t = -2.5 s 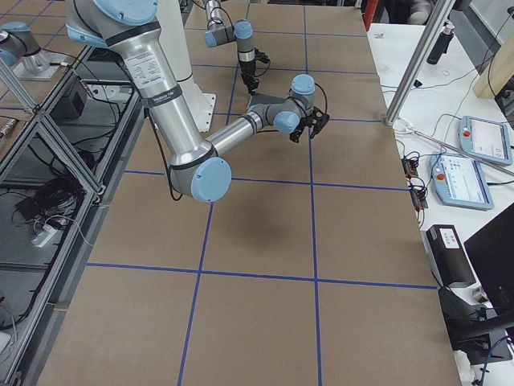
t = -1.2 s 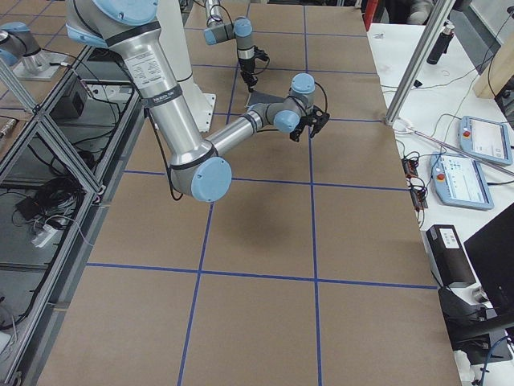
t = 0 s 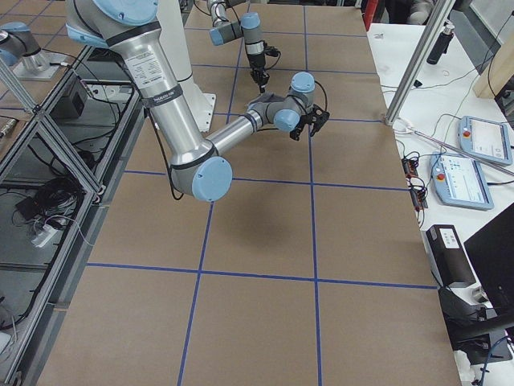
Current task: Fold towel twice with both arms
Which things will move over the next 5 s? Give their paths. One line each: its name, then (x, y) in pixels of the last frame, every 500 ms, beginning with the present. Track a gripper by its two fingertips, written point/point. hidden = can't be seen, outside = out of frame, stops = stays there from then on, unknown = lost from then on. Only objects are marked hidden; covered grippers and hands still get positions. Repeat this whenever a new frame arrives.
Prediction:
grey and pink towel: (275, 105) (279, 105) (283, 105) (285, 106) stops
robot's left gripper: (259, 93)/(259, 93) (277, 95)/(277, 95) (289, 97)/(290, 97) (294, 97)/(296, 97) (295, 93)/(306, 96) (298, 85)/(311, 87) (290, 74)/(302, 76) (285, 69)/(297, 72) stops
robot's right gripper: (309, 124)/(297, 138) (308, 125)/(297, 140) (308, 126)/(297, 140) (308, 126)/(296, 140) (308, 125)/(296, 139) (305, 119)/(294, 133) (296, 106)/(286, 121) (292, 102)/(283, 115) stops

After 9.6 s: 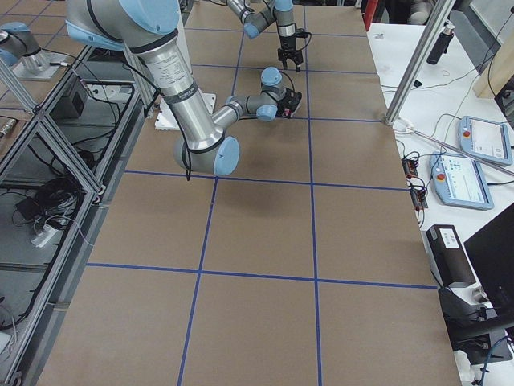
robot's left gripper: (285, 70)/(296, 72) (285, 70)/(296, 72) (285, 70)/(297, 73) (285, 70)/(297, 73) (285, 70)/(297, 73) (285, 70)/(297, 73) (285, 70)/(297, 72) (285, 70)/(297, 72) (286, 71)/(298, 74) (292, 82)/(305, 84) (297, 98)/(309, 100)
robot's right gripper: (287, 107)/(284, 114) (286, 108)/(283, 114) (284, 108)/(282, 114) (283, 110)/(282, 112) (283, 107)/(283, 108) (290, 106)/(290, 107) (292, 108)/(292, 109) (293, 109)/(292, 111) (298, 106)/(295, 113) (310, 111)/(303, 125) (317, 126)/(309, 143)

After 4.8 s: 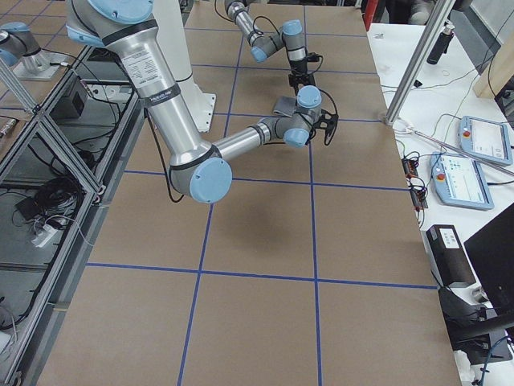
robot's left gripper: (296, 94)/(309, 95) (297, 103)/(308, 106) (298, 102)/(310, 105) (299, 101)/(310, 104) (298, 100)/(309, 103) (298, 97)/(309, 101) (298, 93)/(309, 96) (294, 95)/(305, 98) (287, 99)/(298, 102) (286, 99)/(297, 102) (288, 95)/(299, 98)
robot's right gripper: (315, 122)/(307, 139) (319, 130)/(311, 147) (319, 131)/(311, 149) (319, 134)/(311, 151) stops

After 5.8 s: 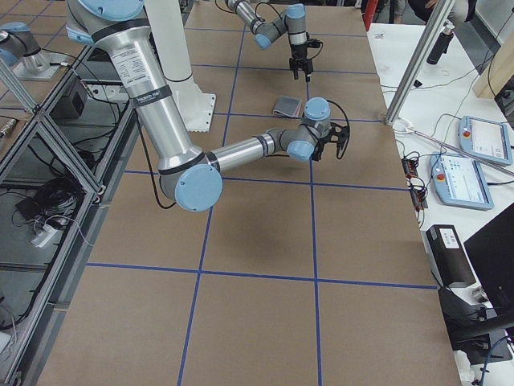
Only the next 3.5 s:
robot's left gripper: (295, 82)/(305, 85) (292, 55)/(297, 61) (288, 27)/(288, 35) (288, 9)/(286, 16) outside/(287, 5) outside/(288, 2) stops
robot's right gripper: (325, 138)/(317, 156) (332, 153)/(329, 173) (321, 179)/(323, 200) (302, 212)/(303, 238) (286, 230)/(286, 256) (285, 235)/(285, 262) stops

